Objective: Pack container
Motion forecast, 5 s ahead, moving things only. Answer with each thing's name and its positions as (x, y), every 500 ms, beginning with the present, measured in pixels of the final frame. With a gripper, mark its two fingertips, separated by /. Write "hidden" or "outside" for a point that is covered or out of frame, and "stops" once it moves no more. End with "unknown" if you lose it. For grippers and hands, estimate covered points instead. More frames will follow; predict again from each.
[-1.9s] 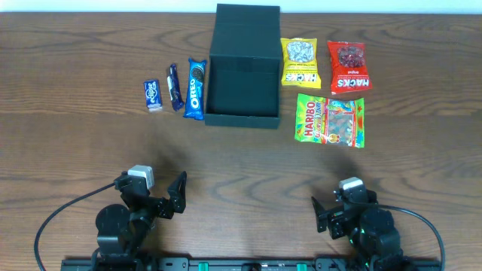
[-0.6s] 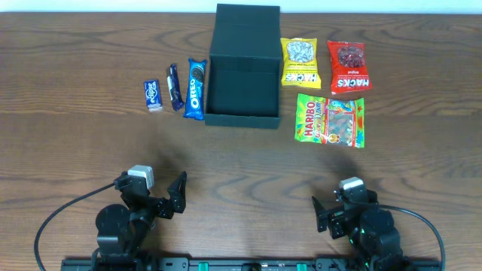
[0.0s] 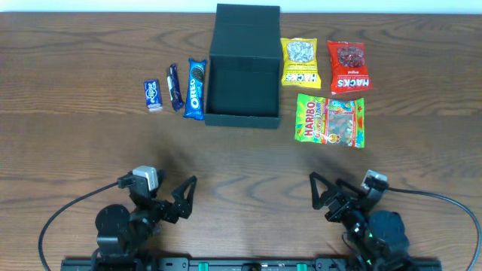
green Haribo candy bag: (330, 120) (330, 120) (330, 119) (331, 118) (331, 117) (331, 111) (305, 89) (261, 63) (242, 71) (235, 81) (235, 90)
left gripper: (163, 171)/(195, 177) (169, 160)/(200, 171) (160, 143)/(196, 151) (152, 125)/(192, 131) (143, 108)/(188, 111) (143, 108)/(188, 111) (144, 108)/(189, 112) stops
right gripper: (312, 174)/(339, 181) (301, 158)/(336, 157) (307, 144)/(336, 143) (313, 129)/(336, 129) (319, 114)/(336, 114) (322, 109)/(333, 109) (302, 94)/(311, 89) (259, 75)/(266, 67) (240, 77)/(247, 70) (225, 70)/(239, 60) (218, 62)/(241, 51)

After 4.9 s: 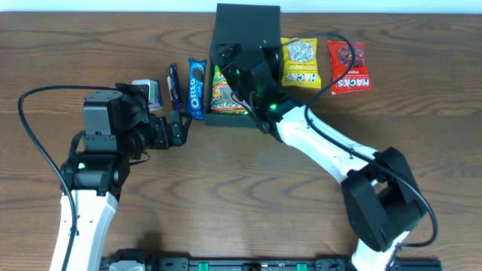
left gripper: (145, 111)/(191, 115) (145, 111)/(191, 115) (145, 111)/(191, 115) (145, 111)/(191, 115) (145, 111)/(191, 115) (145, 111)/(191, 115) (145, 111)/(191, 115) (145, 111)/(191, 115) (144, 110)/(190, 114) (140, 104)/(185, 107) (146, 82)/(192, 85)
right gripper: (216, 59)/(240, 47) (227, 74)/(246, 66) (233, 83)/(248, 79) (231, 84)/(246, 79) (237, 85)/(251, 80) (256, 87)/(270, 83) (264, 95)/(277, 91) (272, 103)/(284, 100) (276, 108)/(289, 106) (276, 98)/(302, 95) (281, 79)/(327, 77)

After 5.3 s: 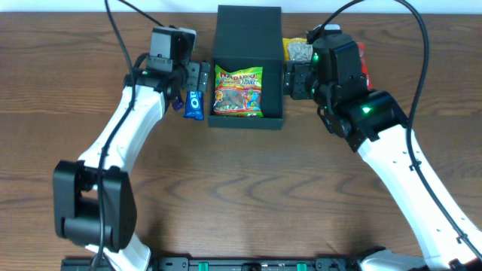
blue Oreo pack: (195, 89) (195, 89) (195, 89) (196, 89) (197, 89) (196, 87) (195, 71) (230, 72) (267, 86) (271, 86) (270, 92)
left gripper: (160, 64)/(207, 66) (160, 61)/(207, 63) (169, 67)/(206, 68) (179, 74)/(206, 76) (187, 80)/(206, 82) (188, 79)/(204, 81) (187, 64)/(203, 66) (222, 65)/(238, 68) (259, 80)/(275, 83) (261, 78)/(279, 81) (242, 68)/(272, 73)
right gripper: (287, 75)/(337, 75) (287, 78)/(337, 78) (287, 80)/(337, 79) (287, 80)/(337, 79) (288, 79)/(338, 78) (298, 74)/(348, 74) (317, 68)/(367, 72) (327, 73)/(378, 78) (330, 81)/(381, 86) (330, 82)/(381, 87) (332, 78)/(383, 83)

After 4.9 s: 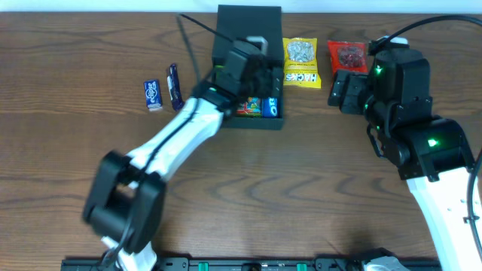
yellow Hacks candy bag: (300, 62) (300, 62) (300, 62) (300, 62) (300, 61) (301, 53) (298, 41) (272, 52) (245, 63) (236, 73) (238, 82)
left gripper: (252, 71)/(280, 76) (178, 50)/(219, 50) (163, 47)/(208, 46) (163, 48)/(209, 47) (163, 49)/(209, 49) (163, 49)/(209, 49) (158, 47)/(204, 47) (133, 40)/(183, 39) (108, 32)/(161, 30) (98, 29)/(152, 27) (98, 29)/(152, 27)
right gripper: (332, 81)/(383, 86) (334, 59)/(381, 63) (318, 53)/(360, 56) (300, 56)/(336, 57) (297, 67)/(321, 67) (300, 63)/(312, 63) (299, 52)/(310, 52) (276, 57)/(284, 55) (253, 61)/(259, 59) (244, 67)/(249, 64) (244, 73)/(250, 70)

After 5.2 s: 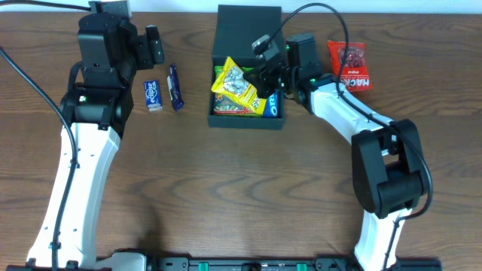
red Hacks candy bag: (349, 67) (349, 67) (349, 67) (349, 67) (349, 67) (349, 67) (349, 67) (349, 67) (349, 67) (347, 65) (329, 70)
right gripper: (244, 76)/(250, 72) (250, 91)/(256, 87) (255, 95)/(261, 89) (261, 88)/(264, 84) (259, 88)/(263, 84) (256, 84)/(261, 79) (278, 55)/(302, 49) (312, 50)/(349, 48) (327, 65)/(358, 66) (333, 70)/(352, 71) (325, 61)/(338, 60)

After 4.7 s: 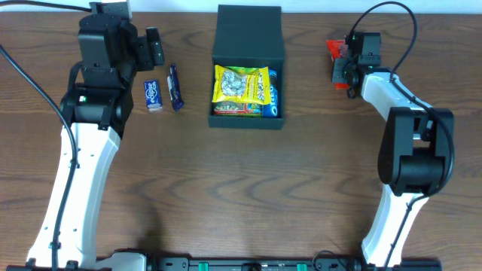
red Hacks candy bag: (347, 64) (317, 75) (309, 82) (309, 83) (308, 79) (310, 59) (303, 39) (248, 78) (243, 95) (243, 98) (243, 99)
right gripper: (336, 70)/(349, 71) (317, 54)/(331, 53) (297, 58)/(325, 53) (296, 73)/(325, 67) (300, 82)/(318, 77) (307, 69)/(321, 65) (306, 58)/(316, 53) (255, 84)/(261, 78) (238, 98)/(245, 92) (238, 103)/(246, 97) (240, 107)/(247, 101)

